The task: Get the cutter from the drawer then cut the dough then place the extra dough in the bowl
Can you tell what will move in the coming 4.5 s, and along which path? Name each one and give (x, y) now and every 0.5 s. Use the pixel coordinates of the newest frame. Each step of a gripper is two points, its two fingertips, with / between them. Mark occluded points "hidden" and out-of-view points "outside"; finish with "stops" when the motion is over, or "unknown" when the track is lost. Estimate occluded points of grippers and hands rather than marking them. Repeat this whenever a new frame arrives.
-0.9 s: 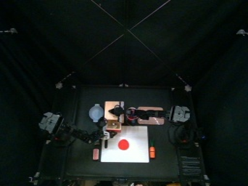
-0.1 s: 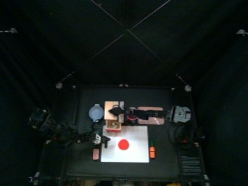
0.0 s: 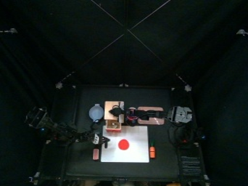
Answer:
left gripper: (110, 140)/(110, 141) (106, 132)/(106, 134) (104, 133)/(104, 136) (104, 134)/(104, 137) (104, 134)/(103, 137) (104, 133)/(103, 136) (104, 133)/(103, 136) (103, 132)/(103, 135) (103, 131)/(103, 134) (103, 130)/(103, 133)
right gripper: (109, 112)/(109, 111) (111, 123)/(111, 122) (112, 125)/(112, 122) (112, 125)/(112, 122) (113, 126)/(113, 122) (113, 126)/(113, 123) (113, 125)/(113, 124) (113, 125)/(113, 124) stops

